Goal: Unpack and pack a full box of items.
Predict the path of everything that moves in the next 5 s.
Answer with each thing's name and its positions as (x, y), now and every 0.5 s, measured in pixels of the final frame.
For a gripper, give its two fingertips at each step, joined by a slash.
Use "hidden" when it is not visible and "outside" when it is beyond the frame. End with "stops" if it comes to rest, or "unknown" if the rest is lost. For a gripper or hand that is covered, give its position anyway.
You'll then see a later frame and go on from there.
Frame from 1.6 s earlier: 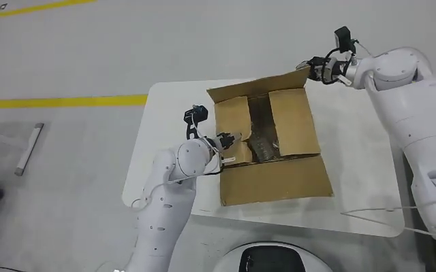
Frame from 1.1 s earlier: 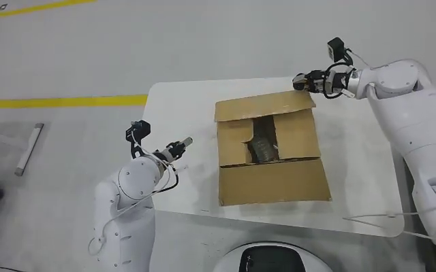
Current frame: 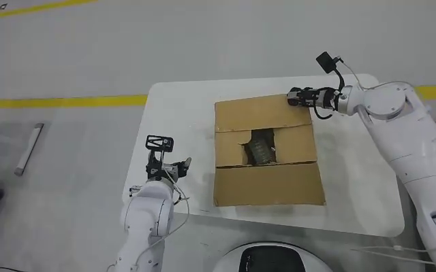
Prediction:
left gripper: (153, 156)/(189, 158) (165, 156)/(199, 165) (176, 155)/(209, 171) (187, 145)/(221, 159) (194, 132)/(231, 141) (188, 127)/(225, 137) (162, 111)/(199, 125) (173, 113)/(201, 130) (184, 115)/(203, 134) (186, 112)/(204, 131) (185, 108)/(204, 128)
right gripper: (287, 101)/(288, 96) (286, 98)/(286, 92) (284, 95)/(285, 89) (288, 86)/(291, 80) (290, 82)/(295, 75) (274, 104)/(278, 100) (272, 107)/(276, 104) stops

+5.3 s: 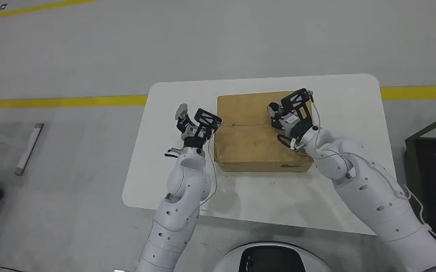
left gripper: (185, 105)/(204, 125) (201, 101)/(215, 122) (218, 97)/(227, 120) (239, 95)/(244, 119) (260, 91)/(261, 116) (276, 84)/(275, 110) (195, 87)/(211, 110) (144, 110)/(173, 128) (156, 106)/(185, 125) (169, 101)/(194, 122) (176, 100)/(200, 121)
right gripper: (268, 108)/(272, 105) (275, 101)/(279, 97) (285, 94)/(290, 90) (305, 90)/(311, 86) (325, 86)/(332, 82) (343, 79)/(350, 75) (297, 92)/(303, 88) (238, 113)/(243, 109) (240, 120)/(245, 116) (263, 120)/(267, 116) (283, 119)/(287, 115)

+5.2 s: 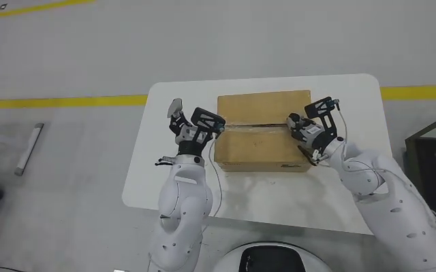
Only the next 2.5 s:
brown cardboard box: (264, 131) (264, 131) (264, 131) (256, 133) stops
left gripper: (178, 99)/(201, 121) (181, 98)/(204, 120) (182, 99)/(206, 121) (186, 102)/(209, 124) (194, 106)/(219, 128) (196, 107)/(222, 129)
right gripper: (287, 120)/(292, 116) (290, 119)/(294, 115) (305, 111)/(310, 107) (305, 123)/(310, 120) (345, 109)/(363, 105) (356, 105)/(391, 98)

